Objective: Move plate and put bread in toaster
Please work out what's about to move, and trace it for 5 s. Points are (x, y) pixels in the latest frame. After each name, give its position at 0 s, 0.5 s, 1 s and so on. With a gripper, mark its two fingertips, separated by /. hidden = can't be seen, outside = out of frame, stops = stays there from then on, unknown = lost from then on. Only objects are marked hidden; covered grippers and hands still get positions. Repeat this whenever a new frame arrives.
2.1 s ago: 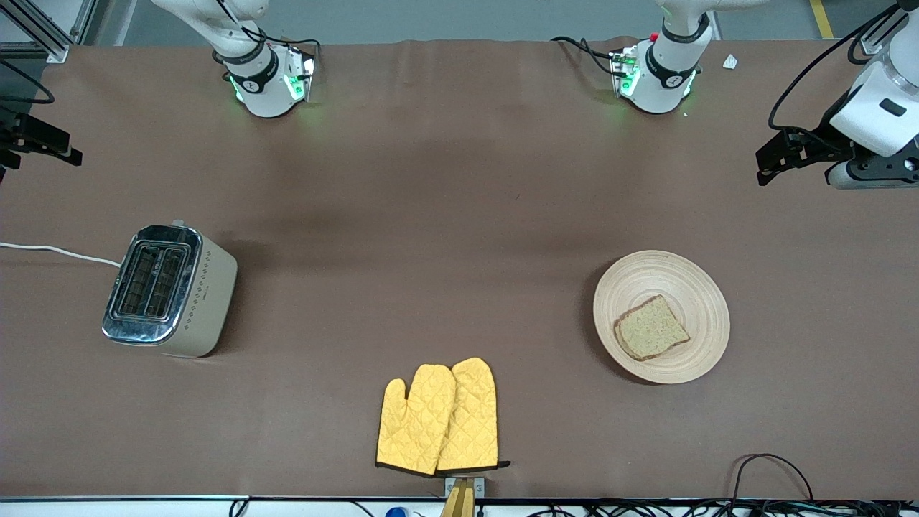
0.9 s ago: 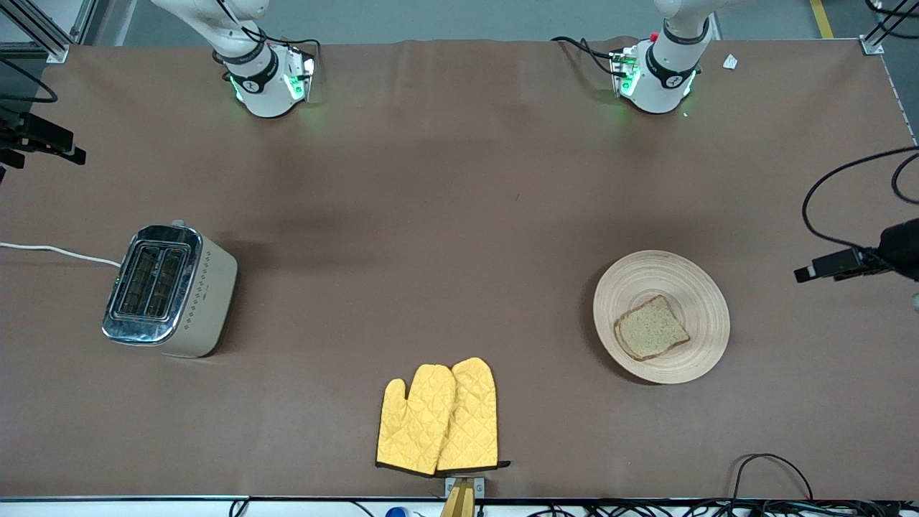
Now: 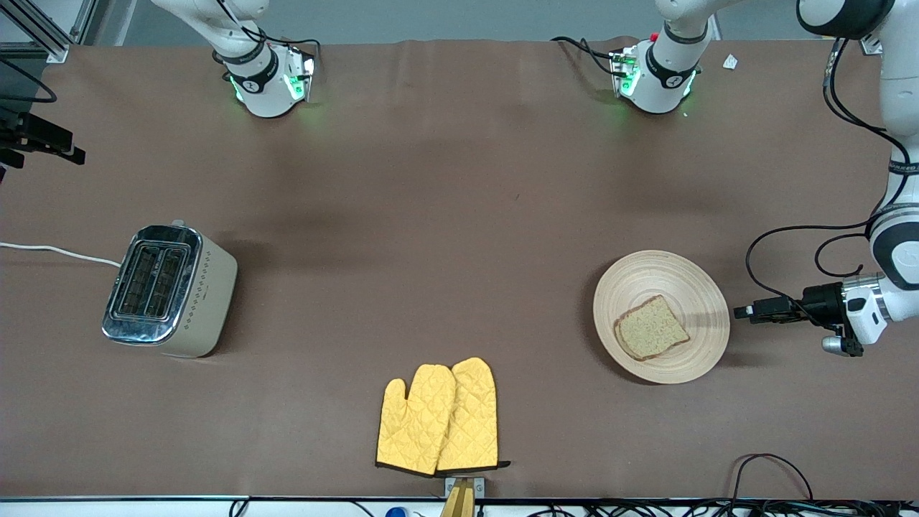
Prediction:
round wooden plate: (661, 316) (661, 316) (658, 316) (647, 316) (598, 306) (528, 289) (458, 272) (404, 269) stops
slice of bread: (652, 329) (652, 329) (648, 329) (635, 328) (584, 316) (513, 299) (443, 282) (391, 280) stops
robot's left gripper: (736, 314)/(750, 319) (721, 315)/(730, 319) (715, 316)/(718, 317) (713, 316)/(715, 317) (663, 318)/(664, 320) (577, 297)/(579, 298) (513, 287)/(515, 289) (459, 279)/(461, 280) (458, 281)/(460, 282) (456, 285)/(464, 290) (489, 312)/(511, 317)
robot's right gripper: (25, 162)/(82, 159) (26, 162)/(83, 159) (24, 162)/(81, 158) (23, 161)/(80, 158) (25, 162)/(81, 158) (36, 164)/(91, 159) (96, 213)/(144, 205) (166, 256)/(210, 256) (223, 274)/(259, 278) (258, 289)/(293, 295) (293, 286)/(328, 294)

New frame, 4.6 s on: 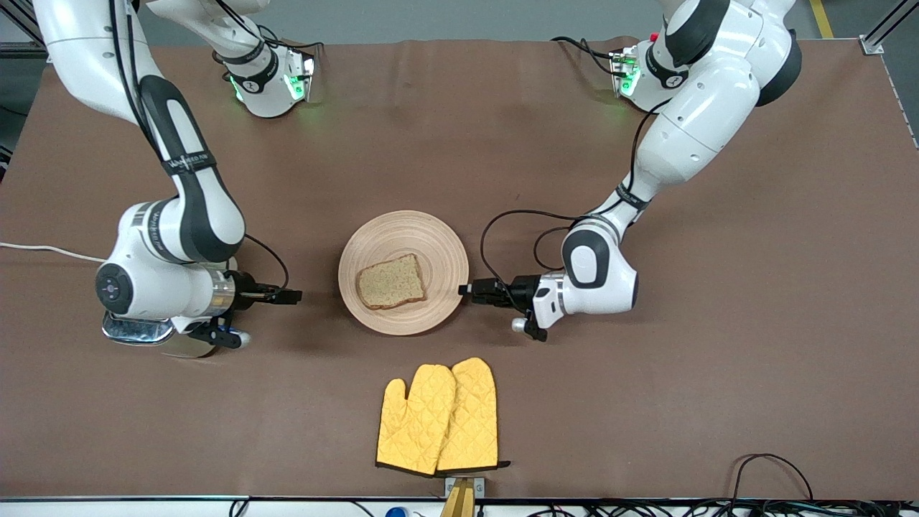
robot's left gripper: (459, 290)/(470, 297) (509, 321)/(533, 325) (600, 324)/(635, 330) (669, 276)/(720, 279) (715, 241)/(772, 239) (757, 203)/(820, 197) (738, 171)/(799, 165) (740, 172)/(800, 166) (740, 186)/(799, 179) stops
robot's right gripper: (264, 289)/(298, 295) (307, 285)/(342, 293) (313, 288)/(347, 296) (337, 270)/(371, 274) (345, 271)/(366, 274) (346, 271)/(367, 274) (348, 271)/(369, 274) (357, 271)/(374, 273) (357, 272)/(373, 275) (362, 274)/(366, 275) (363, 274)/(364, 274)

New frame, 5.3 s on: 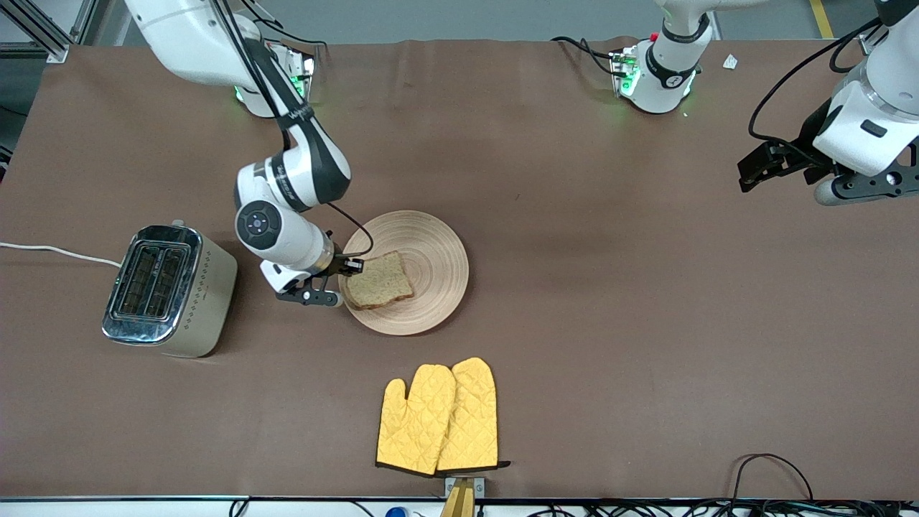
slice of bread: (378, 281) (309, 262) (216, 252) (185, 260) (162, 270) (140, 278) (136, 277) (129, 273) (126, 268) (135, 276) (144, 283)
robot's right gripper: (347, 271)/(348, 272) (284, 248)/(285, 248) (186, 230)/(188, 231) (127, 226)/(129, 226) (117, 237)/(118, 238) (119, 246)/(120, 247) (112, 248)/(113, 249) (104, 238)/(105, 239) (104, 234)/(106, 234) (121, 242)/(122, 243) (140, 258)/(141, 259)

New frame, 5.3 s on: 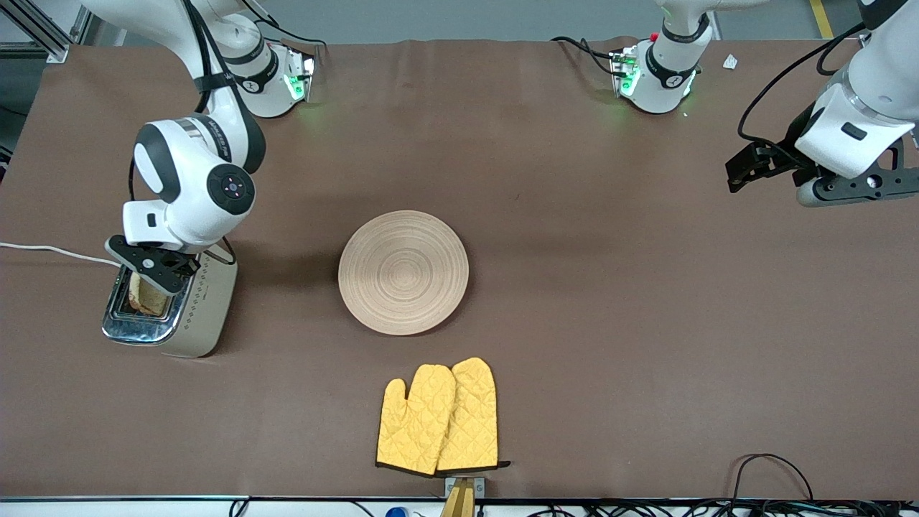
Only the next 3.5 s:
robot's left gripper: (733, 187)/(792, 181) (733, 187)/(792, 181) (738, 185)/(798, 184) (747, 183)/(808, 186) (762, 184)/(825, 188) (771, 185)/(833, 188) stops
robot's right gripper: (147, 262)/(148, 263) (138, 259)/(155, 272) (151, 247)/(191, 276) (114, 221)/(163, 245) (19, 174)/(68, 184) (27, 123)/(83, 127) (63, 131)/(118, 133) (69, 126)/(128, 131)

